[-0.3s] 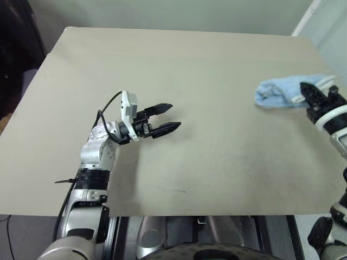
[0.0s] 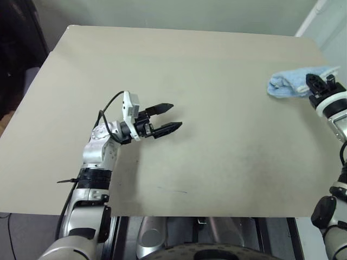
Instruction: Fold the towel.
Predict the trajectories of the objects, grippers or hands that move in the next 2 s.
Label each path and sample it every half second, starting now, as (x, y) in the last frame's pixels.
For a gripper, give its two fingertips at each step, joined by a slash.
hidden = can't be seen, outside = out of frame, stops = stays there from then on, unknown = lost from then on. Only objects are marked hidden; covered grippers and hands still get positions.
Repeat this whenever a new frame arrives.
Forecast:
light blue towel: (301, 82) (305, 105) (306, 119) (306, 123) (309, 124)
right gripper: (307, 75)/(309, 81) (311, 108)/(312, 114) (310, 132)/(311, 137) (310, 136)/(309, 147) (329, 141)/(328, 161)

